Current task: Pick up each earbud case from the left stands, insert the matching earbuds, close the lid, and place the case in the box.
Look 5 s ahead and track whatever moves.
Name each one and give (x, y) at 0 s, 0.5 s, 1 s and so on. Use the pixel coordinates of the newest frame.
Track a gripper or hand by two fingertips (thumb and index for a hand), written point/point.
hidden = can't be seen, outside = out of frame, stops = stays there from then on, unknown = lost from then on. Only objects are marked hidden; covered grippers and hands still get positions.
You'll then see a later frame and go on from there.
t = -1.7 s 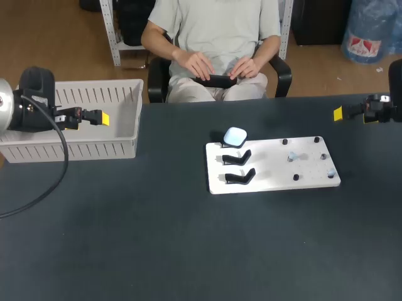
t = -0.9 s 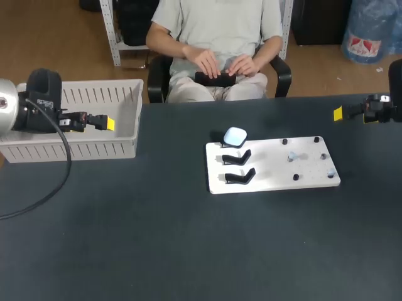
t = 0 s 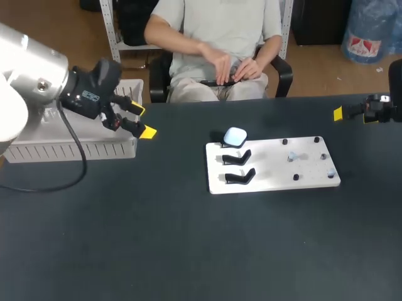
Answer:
light blue earbud case: (235, 137) (235, 137) (235, 137) (235, 137) (235, 137) (235, 137) (235, 137) (235, 137) (235, 137) (235, 136) (228, 116)
black smartphone: (218, 83) (217, 80) (216, 78) (215, 79) (215, 79) (214, 81) (213, 83) (211, 86) (212, 92) (214, 91) (215, 86)
hand on the left: (223, 75)/(227, 82) (222, 71)/(225, 79) (220, 68)/(222, 76) (218, 69)/(221, 76) (193, 83)/(186, 92) (185, 85)/(175, 95) (182, 84)/(172, 95) (172, 93)/(166, 100) outside (195, 90)/(190, 98) (194, 73)/(190, 81)
hand on the right: (238, 73)/(233, 78) (236, 69)/(230, 75) (233, 65)/(228, 71) (229, 67)/(225, 74) (222, 66)/(222, 76) (218, 69)/(219, 80) (214, 73)/(215, 84) (226, 82)/(227, 91) (261, 88)/(269, 97) (245, 95)/(251, 99) (240, 79)/(242, 84)
robot's left gripper: (141, 113)/(152, 133) (177, 113)/(178, 139) (194, 123)/(195, 148) (208, 125)/(209, 148) (217, 128)/(217, 142) (223, 131)/(223, 145) (229, 133)/(228, 144) (232, 134)/(231, 144) (234, 134)/(234, 144) (235, 136)/(235, 142) (229, 122)/(229, 128)

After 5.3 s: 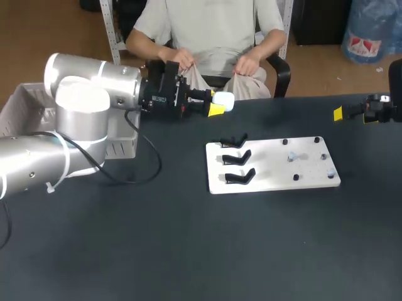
light blue earbud case: (223, 102) (227, 107) (231, 114) (231, 114) (236, 117) (241, 127) (247, 134) stops
black smartphone: (215, 82) (217, 83) (217, 82) (217, 84) (220, 83) (216, 82) (210, 81) (204, 80) (203, 76) (213, 75) (215, 76)
hand on the left: (193, 61)/(190, 68) (193, 83)/(192, 93) (200, 67)/(195, 75) (238, 82)/(233, 90) (194, 71)/(183, 78) (170, 94)/(165, 103) (158, 89)/(153, 99) (151, 79)/(144, 89) (151, 80)/(144, 90) outside outside
hand on the right: (237, 67)/(237, 73) (241, 71)/(242, 78) (249, 84)/(254, 90) (246, 76)/(249, 82) (237, 67)/(241, 74) (231, 75)/(231, 82) (221, 75)/(222, 83) (211, 71)/(210, 85) (219, 61)/(216, 71) (226, 63)/(221, 74) (230, 64)/(226, 75)
robot's left gripper: (225, 102)/(224, 108) (229, 106)/(229, 114) (232, 113)/(233, 121) (231, 113)/(232, 121) (237, 116)/(238, 124) (242, 125)/(243, 133) (248, 134)/(249, 141) (248, 136)/(249, 144) stops
robot's right gripper: (337, 117)/(365, 119) (337, 117)/(365, 119) (337, 117)/(365, 119) (337, 117)/(365, 119) (322, 119)/(349, 117) (305, 138)/(329, 132) (281, 143)/(308, 136) (262, 148)/(291, 142) (254, 151)/(284, 146) (252, 147)/(282, 142) (254, 144)/(285, 139)

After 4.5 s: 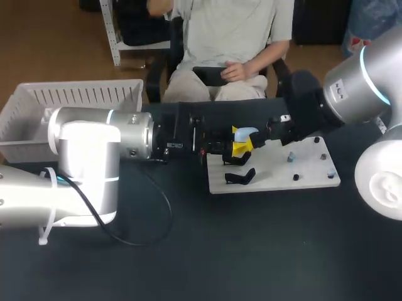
hand on the right: (226, 63)/(221, 74) (230, 64)/(226, 75) (234, 64)/(230, 76) (231, 64)/(226, 75) (229, 65)/(224, 75) stops
robot's right gripper: (252, 147)/(282, 142) (254, 144)/(285, 139) (255, 137)/(286, 134) (278, 126)/(310, 124) (319, 158)/(357, 149) (320, 172)/(358, 159) (325, 172)/(348, 165) (325, 174)/(345, 168) (327, 175)/(342, 170) stops

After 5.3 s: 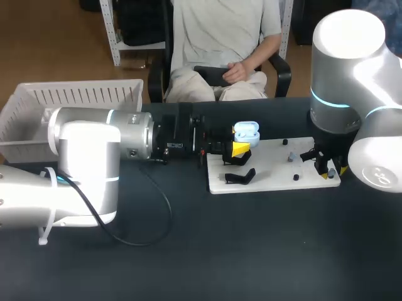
light blue earbud: (332, 172) (332, 172) (332, 172) (331, 169) (330, 165) (299, 151) (261, 135) (258, 128) (256, 123) (254, 126) (252, 125)
robot's right gripper: (328, 176)/(339, 172) (329, 175)/(338, 172) (331, 175)/(337, 173) (330, 172)/(336, 170) (332, 166)/(340, 164) (296, 149)/(304, 147) (259, 135)/(267, 133) (257, 133)/(265, 131) (255, 125)/(263, 126) (254, 126)/(261, 128) (253, 120)/(260, 123)

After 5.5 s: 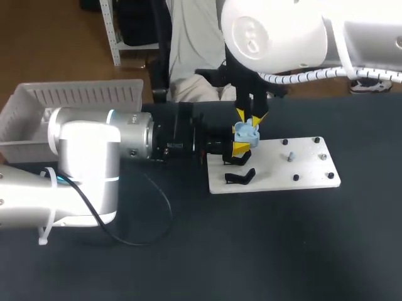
light blue earbud: (249, 124) (250, 125) (250, 126) (250, 126) (250, 127) (249, 130) (250, 133) stops
robot's right gripper: (250, 123)/(257, 126) (250, 124)/(257, 127) (251, 125)/(257, 128) (251, 126)/(257, 129) (251, 127)/(257, 130) (251, 130)/(257, 133) (241, 120)/(262, 131) (250, 119)/(287, 128) (292, 131)/(312, 133) (304, 148)/(321, 147) (299, 156)/(315, 156)

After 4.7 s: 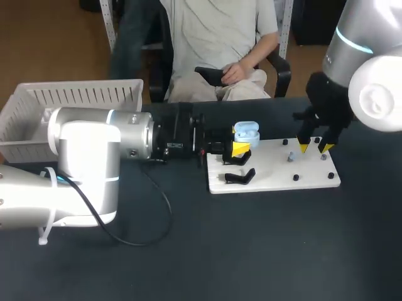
light blue earbud: (291, 156) (291, 156) (291, 156) (291, 156) (291, 156) (291, 156) (293, 153) (302, 136) (306, 113) (293, 103) (278, 105)
black smartphone: (215, 77) (215, 77) (215, 77) (215, 76) (215, 75) (216, 77) (222, 83) stops
hand on the right: (224, 70)/(222, 80) (221, 69)/(222, 83) (222, 70)/(222, 84) (222, 69)/(221, 84) (219, 65)/(219, 81) (220, 60)/(224, 73) (228, 45)/(234, 55) outside outside outside outside
robot's right gripper: (305, 151)/(321, 151) (295, 158)/(311, 158) (289, 156)/(304, 156) (289, 155)/(302, 156) (290, 158)/(302, 158) (292, 160)/(300, 160) (293, 157)/(299, 158) (304, 140)/(310, 141) (308, 113)/(315, 115) (302, 103)/(309, 104) (285, 105)/(292, 105)

